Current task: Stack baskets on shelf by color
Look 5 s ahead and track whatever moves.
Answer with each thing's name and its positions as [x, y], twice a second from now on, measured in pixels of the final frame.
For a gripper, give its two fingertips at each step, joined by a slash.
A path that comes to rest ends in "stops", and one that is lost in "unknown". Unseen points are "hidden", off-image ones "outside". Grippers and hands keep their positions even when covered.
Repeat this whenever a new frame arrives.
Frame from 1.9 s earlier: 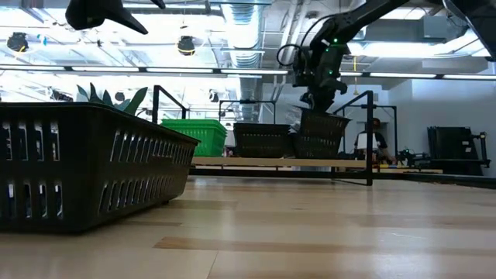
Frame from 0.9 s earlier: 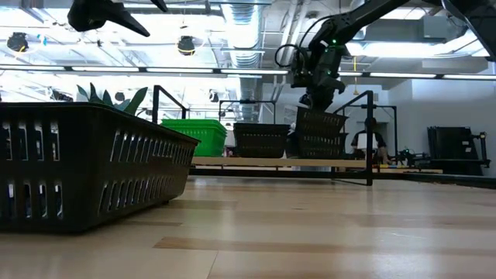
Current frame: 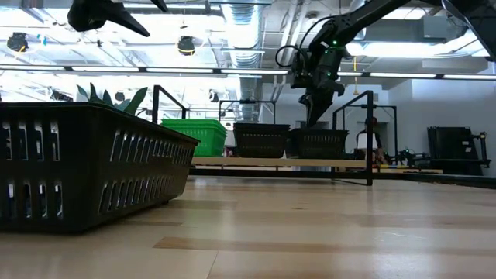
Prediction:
black slotted plastic basket: [87, 165] [87, 165] [87, 165] [87, 165] [166, 165] [364, 166] [368, 169] [373, 171] [379, 166] [383, 146] [352, 96]
robot's left gripper: [149, 34]/[164, 12] [134, 32]/[148, 5] [66, 57]/[75, 30] outside [3, 183]/[22, 177] [233, 173]/[265, 144] [204, 62]/[223, 25] outside outside outside outside
robot's right gripper: [308, 123]/[306, 124] [302, 98]/[301, 101] [295, 42]/[293, 52] outside outside outside outside outside [477, 97]/[405, 116] outside/[435, 213] [392, 15]/[391, 16]

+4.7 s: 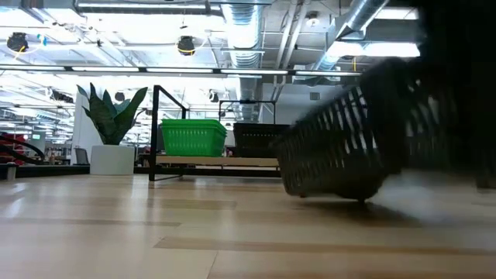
black slotted plastic basket: [374, 130] [337, 74] [313, 82] [310, 111] [314, 122] [316, 127] [316, 128] [318, 133] [319, 139] stops
robot's left gripper: outside outside [156, 1]/outside [152, 5]/outside [153, 6]/outside [152, 6]/outside outside outside outside outside outside
robot's right gripper: [473, 174]/[464, 175] [344, 20]/[344, 20] [313, 86]/[313, 86] [315, 112]/[314, 112] [319, 119]/[319, 119] [317, 118]/[314, 118] [306, 64]/[306, 67] [311, 116]/[310, 116] [305, 75]/[304, 76] outside outside

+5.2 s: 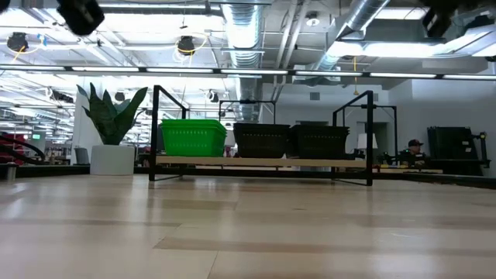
robot's left gripper: outside outside outside [100, 36]/outside [106, 65]/[84, 35] [108, 74]/[89, 46] [89, 1]/outside [90, 37]/[58, 4] [96, 38]/[66, 10] stops
robot's right gripper: outside outside/[397, 13] [395, 35]/[388, 46] [389, 65]/[384, 73] [385, 83]/[382, 89] [393, 66]/[387, 74] [399, 40]/[391, 48] [398, 71]/[390, 76] [391, 85]/[385, 90] stops

